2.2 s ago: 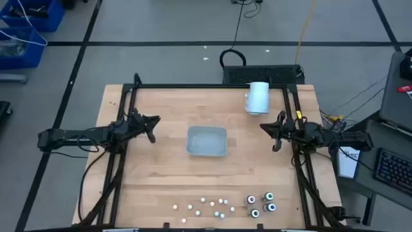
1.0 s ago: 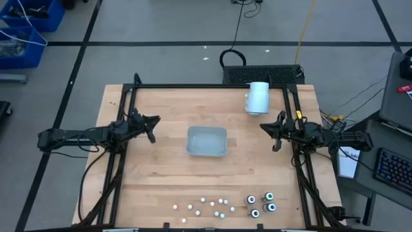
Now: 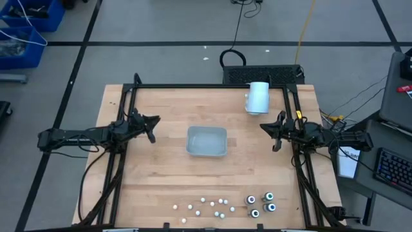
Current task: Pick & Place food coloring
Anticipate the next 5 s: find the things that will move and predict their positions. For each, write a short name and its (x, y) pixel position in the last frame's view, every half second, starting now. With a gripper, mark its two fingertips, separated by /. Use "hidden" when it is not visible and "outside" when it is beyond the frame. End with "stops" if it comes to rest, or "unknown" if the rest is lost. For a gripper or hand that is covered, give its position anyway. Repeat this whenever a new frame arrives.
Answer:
robot's right gripper: (259, 126)/(259, 126) (259, 126)/(259, 126) (259, 126)/(259, 126) (259, 126)/(259, 126) (259, 126)/(259, 126) (259, 126)/(259, 126) (259, 126)/(259, 126) (266, 117)/(266, 117) (256, 135)/(256, 134) (267, 170)/(267, 164) (271, 199)/(270, 188)

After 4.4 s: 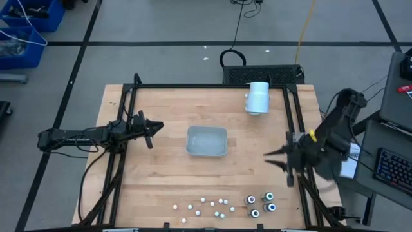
green food coloring bottle: (268, 197) (268, 197) (268, 197) (268, 197) (268, 197) (268, 197) (267, 197) (267, 197) (266, 195) (260, 188) (248, 171)
robot's right gripper: (265, 160)/(265, 156) (272, 198)/(270, 188) (272, 193)/(271, 182) (272, 197)/(270, 187) (271, 200)/(270, 190) (271, 201)/(269, 191) (269, 201)/(267, 191) (269, 202)/(267, 192) (269, 200)/(267, 195) (265, 191)/(264, 186) (258, 170)/(258, 164)

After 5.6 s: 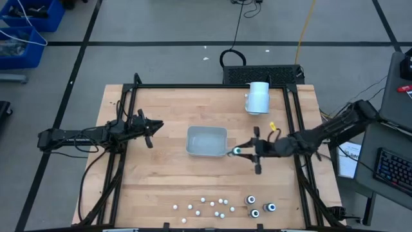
green food coloring bottle: (234, 152) (216, 144) (198, 136) stops
robot's right gripper: (235, 152)/(235, 147) (208, 146)/(208, 140) (195, 134)/(195, 129) (193, 133)/(194, 129) (193, 134)/(194, 129) (194, 133)/(195, 129) (193, 134)/(194, 129) (192, 134)/(194, 126) (207, 147)/(206, 136) (233, 162)/(231, 151) (241, 164)/(239, 154)

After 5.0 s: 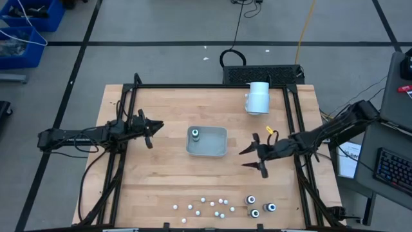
blue food coloring bottle: (269, 208) (269, 208) (269, 208) (269, 208) (269, 208) (269, 208) (269, 208) (269, 208) (269, 208) (267, 201) (258, 182)
robot's right gripper: (241, 164)/(239, 154) (250, 172)/(246, 162) (262, 196)/(256, 185) (275, 209)/(269, 198) (272, 213)/(268, 202) (271, 213)/(267, 202) (271, 214)/(268, 204) (271, 213)/(269, 205) (269, 213)/(267, 205) (268, 209)/(266, 204) (259, 181)/(258, 175)

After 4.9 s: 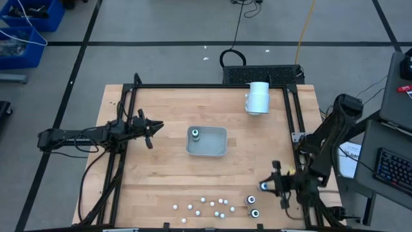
blue food coloring bottle: (263, 187) (239, 165) (217, 150) (198, 145) (194, 144) stops
robot's right gripper: (261, 189)/(260, 184) (241, 156)/(241, 151) (210, 144)/(210, 139) (192, 143)/(192, 138) (190, 142)/(191, 137) (191, 142)/(192, 137) (190, 144)/(191, 136) (187, 143)/(188, 134) (203, 147)/(204, 137) (230, 156)/(229, 155) (234, 174)/(233, 172)

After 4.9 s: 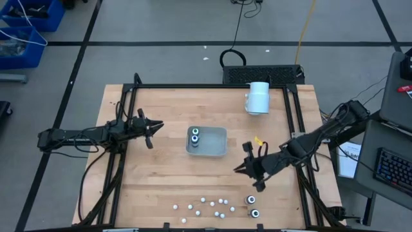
purple food coloring bottle: (250, 200) (250, 200) (250, 200) (250, 200) (250, 200) (250, 200) (247, 197) (240, 188) (229, 171) (210, 142) (204, 137)
robot's right gripper: (234, 170)/(233, 170) (244, 193)/(239, 182) (253, 202)/(247, 188) (254, 201)/(248, 188) (253, 204)/(247, 193) (251, 207)/(245, 195) (250, 205)/(246, 198) (247, 200)/(245, 195) (229, 173)/(228, 167) (207, 140)/(208, 135) (200, 137)/(201, 132)

